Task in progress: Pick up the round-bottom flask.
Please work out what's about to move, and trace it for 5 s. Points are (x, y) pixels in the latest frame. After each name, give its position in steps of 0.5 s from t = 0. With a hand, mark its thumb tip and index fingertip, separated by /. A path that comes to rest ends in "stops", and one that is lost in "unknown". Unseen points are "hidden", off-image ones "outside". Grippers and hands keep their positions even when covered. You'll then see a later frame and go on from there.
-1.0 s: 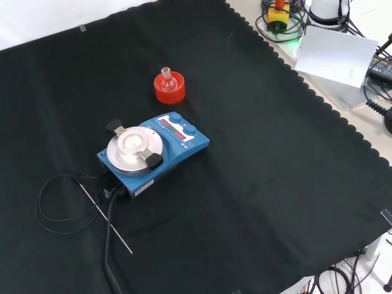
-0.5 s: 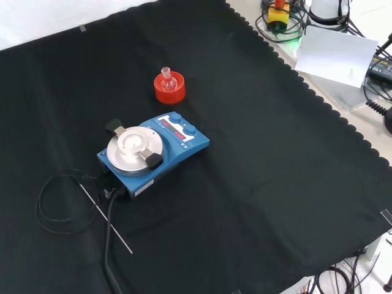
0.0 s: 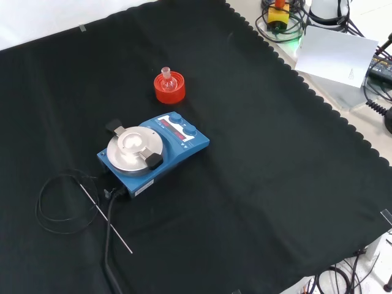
white five-fingered robot hand: outside outside (179, 26)/(143, 15) (178, 44)/(143, 36) (176, 57)/(144, 51) (175, 62)/(146, 57) (176, 70)/(148, 65) (176, 75)/(150, 72) (174, 76)/(152, 73) (173, 76)/(154, 72) (174, 76)/(155, 71)

